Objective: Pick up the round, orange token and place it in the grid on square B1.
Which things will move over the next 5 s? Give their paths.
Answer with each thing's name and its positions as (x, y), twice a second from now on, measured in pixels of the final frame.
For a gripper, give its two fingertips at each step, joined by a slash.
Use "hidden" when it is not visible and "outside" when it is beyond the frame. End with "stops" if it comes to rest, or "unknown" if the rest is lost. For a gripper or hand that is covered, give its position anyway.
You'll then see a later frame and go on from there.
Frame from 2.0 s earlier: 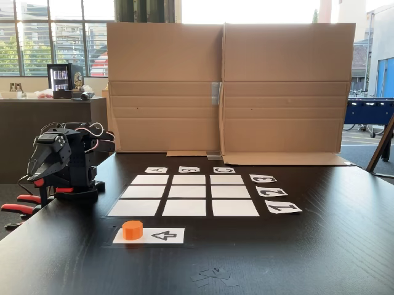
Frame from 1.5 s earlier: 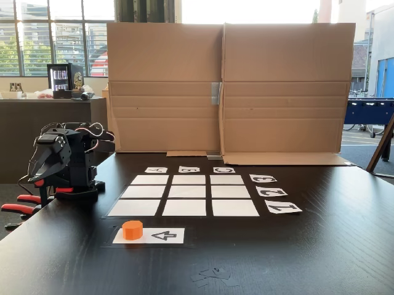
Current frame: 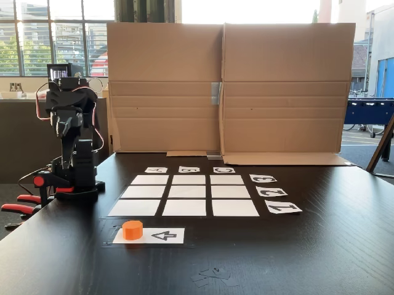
round orange token: (132, 230) (132, 230) (132, 230) (132, 230) (132, 230) (133, 231) (130, 230) (126, 222) (126, 194) (129, 172) (140, 157)
black robot gripper: (65, 169)/(62, 136) (82, 180)/(84, 140) (99, 190)/(107, 145) (114, 204)/(128, 159) (122, 219)/(141, 174) (126, 225)/(148, 200) (126, 226)/(141, 222) (122, 221)/(130, 226) (117, 197)/(133, 196) (121, 178)/(139, 172) (131, 163)/(149, 155)

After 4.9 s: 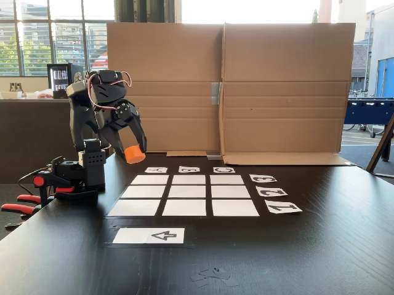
round orange token: (134, 154) (154, 166) (166, 178) (176, 190) (184, 200) (186, 203) stops
black robot gripper: (126, 160)/(144, 152) (146, 171)/(164, 164) (158, 183)/(176, 176) (169, 195)/(186, 189) (176, 204)/(197, 196) (176, 203)/(207, 187) (172, 177)/(204, 149) (138, 120)/(156, 65) (37, 111)/(40, 89) (16, 131)/(14, 121) (24, 162)/(22, 156)

